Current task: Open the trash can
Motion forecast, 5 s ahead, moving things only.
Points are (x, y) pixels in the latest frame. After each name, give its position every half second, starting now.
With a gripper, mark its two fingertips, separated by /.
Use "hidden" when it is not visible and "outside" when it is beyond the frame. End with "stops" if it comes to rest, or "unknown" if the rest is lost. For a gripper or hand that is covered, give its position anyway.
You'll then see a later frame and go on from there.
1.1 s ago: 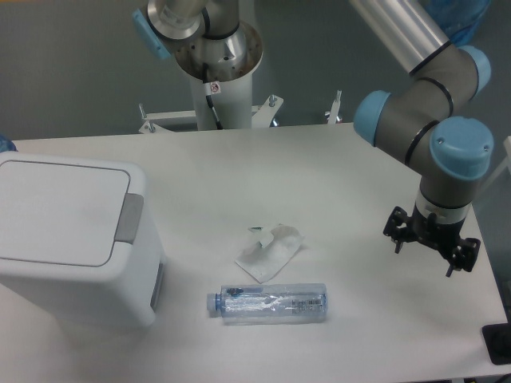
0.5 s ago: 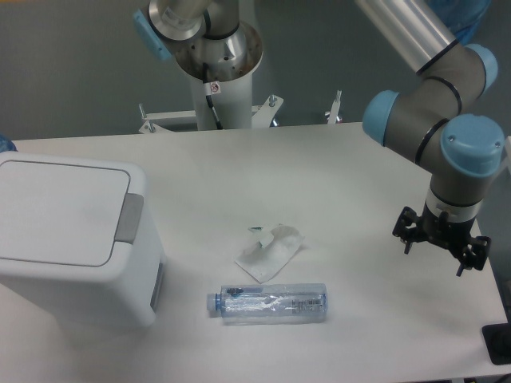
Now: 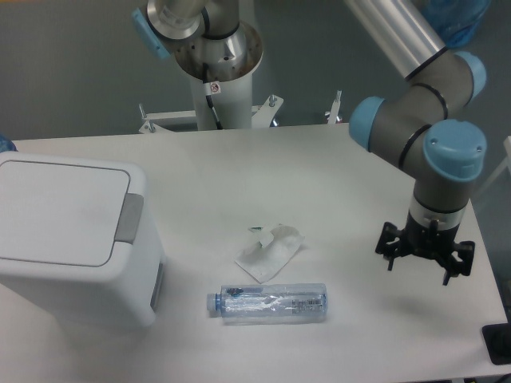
gripper: (449, 276)/(398, 261) (415, 291)/(358, 278) (366, 285)/(306, 270) (310, 277)/(252, 264) (228, 239)/(170, 222) (207, 238)/(149, 219) (195, 241)/(138, 222) (194, 244)/(137, 225) (194, 244)/(136, 224) (262, 256)/(201, 241) (354, 265)/(297, 255)

